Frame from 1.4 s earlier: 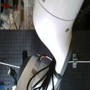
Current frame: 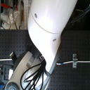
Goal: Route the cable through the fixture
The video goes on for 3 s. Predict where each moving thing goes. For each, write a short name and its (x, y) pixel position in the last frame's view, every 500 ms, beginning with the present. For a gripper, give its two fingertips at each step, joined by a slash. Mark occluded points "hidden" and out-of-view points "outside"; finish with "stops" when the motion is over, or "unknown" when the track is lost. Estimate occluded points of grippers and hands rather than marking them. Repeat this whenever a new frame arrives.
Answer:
robot gripper: (24, 59)/(24, 62) (22, 57)/(23, 60) (20, 55)/(22, 57) (20, 54)/(22, 56) (22, 54)/(24, 56) (23, 51)/(24, 54) (22, 51)/(24, 53)

